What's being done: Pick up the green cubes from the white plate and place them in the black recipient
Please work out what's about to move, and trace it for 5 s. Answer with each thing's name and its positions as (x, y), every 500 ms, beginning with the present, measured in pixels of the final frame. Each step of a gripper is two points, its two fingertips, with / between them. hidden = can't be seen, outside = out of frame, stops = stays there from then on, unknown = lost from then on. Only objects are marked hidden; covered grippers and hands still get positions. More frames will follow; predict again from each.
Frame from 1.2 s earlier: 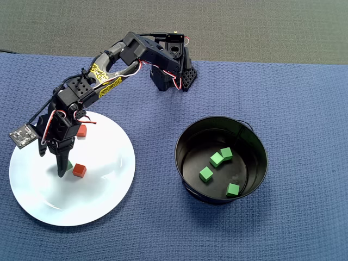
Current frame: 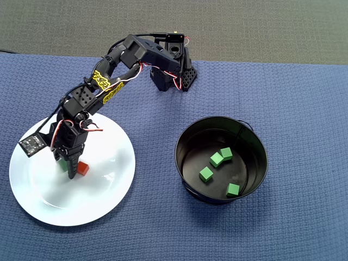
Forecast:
green cube: (65, 165) (66, 165) (67, 166) (58, 162) (90, 160) (170, 159) (205, 157) (214, 166) (220, 172) stops
gripper: (56, 164)/(65, 176) (62, 168)/(71, 179) (64, 169)/(66, 171) (55, 164)/(57, 166) (82, 163)/(83, 165) (165, 163)/(166, 164) (214, 151)/(224, 155) (194, 141)/(197, 145) (175, 125)/(174, 127) (169, 131)/(168, 132) (166, 128)/(166, 129)

